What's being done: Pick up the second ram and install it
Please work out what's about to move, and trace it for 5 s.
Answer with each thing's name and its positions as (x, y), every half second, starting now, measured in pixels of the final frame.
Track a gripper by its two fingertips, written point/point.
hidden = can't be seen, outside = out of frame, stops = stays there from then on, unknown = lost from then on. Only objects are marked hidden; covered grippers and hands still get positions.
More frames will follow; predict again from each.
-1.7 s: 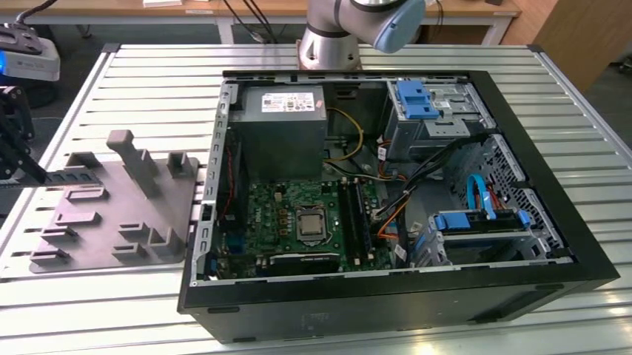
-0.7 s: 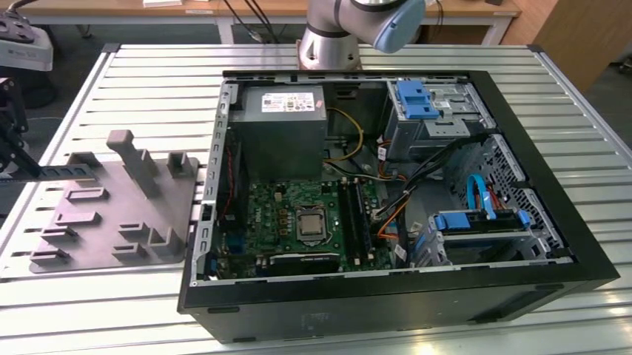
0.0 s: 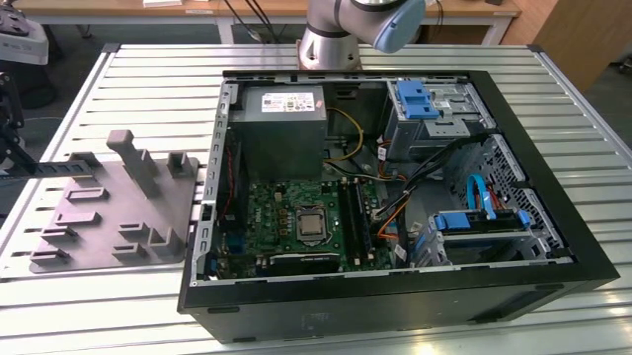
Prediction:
blue RAM stick: (36, 170) (32, 167) (30, 164) (28, 162) (24, 158) (20, 155) (17, 151) (13, 149) (10, 146) (7, 143) (4, 140)
gripper: (33, 182)/(32, 185) (29, 179)/(28, 182) (27, 177)/(25, 179) (24, 174)/(22, 177) (20, 171)/(19, 174) (17, 169)/(15, 171) (14, 166)/(12, 168) (10, 163)/(9, 165) (7, 160)/(5, 163) (3, 157)/(2, 160) (0, 154)/outside

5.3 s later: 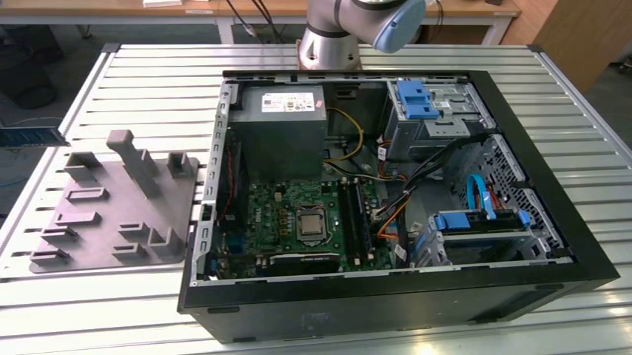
blue RAM stick: (2, 138) (1, 135) (0, 132) (0, 128) (0, 126) (0, 124) (0, 124) (3, 125) (19, 126) (38, 127) (56, 128)
gripper: outside outside outside outside outside outside outside (0, 141)/outside (19, 141)/(18, 143) (40, 141)/(38, 144) (56, 142)/(55, 144)

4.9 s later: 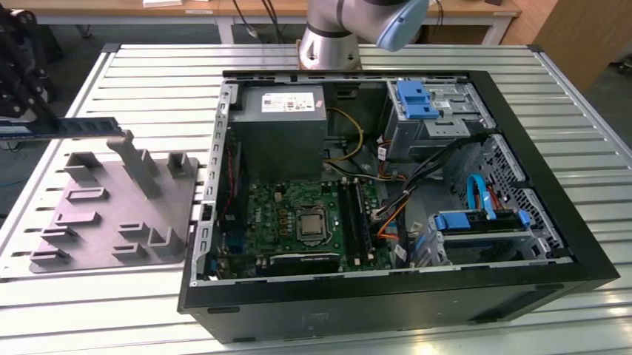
blue RAM stick: (53, 128) (65, 129) (78, 130) (90, 130) (102, 131) (115, 131) (128, 132) (142, 132) (155, 133) (168, 133) (180, 134)
gripper: (54, 142)/(52, 144) (66, 142)/(64, 144) (81, 142)/(80, 145) (94, 142)/(93, 145) (108, 143)/(106, 145) (120, 143)/(119, 146) (133, 143)/(132, 146) (145, 143)/(144, 146) (157, 143)/(156, 146) (169, 143)/(169, 146) (182, 143)/(181, 146)

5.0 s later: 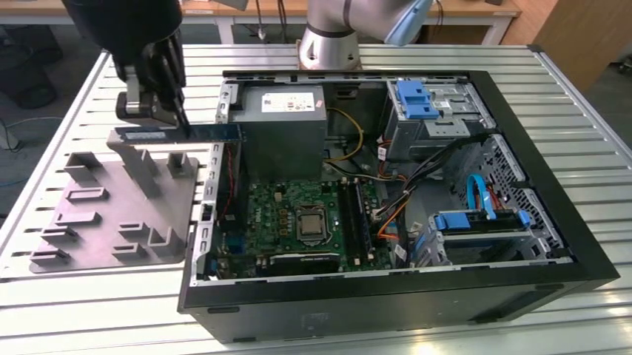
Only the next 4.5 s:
blue RAM stick: (180, 134) (191, 135) (203, 135) (214, 137) (226, 138) (242, 139) (261, 141) (283, 142) (291, 141) (296, 141)
gripper: (182, 143)/(181, 146) (193, 144)/(193, 146) (204, 144)/(203, 147) (215, 145)/(214, 147) (227, 146)/(227, 149) (242, 147)/(241, 150) (261, 147)/(261, 150) (286, 149)/(286, 152) (294, 148)/(294, 150) (303, 147)/(304, 150)

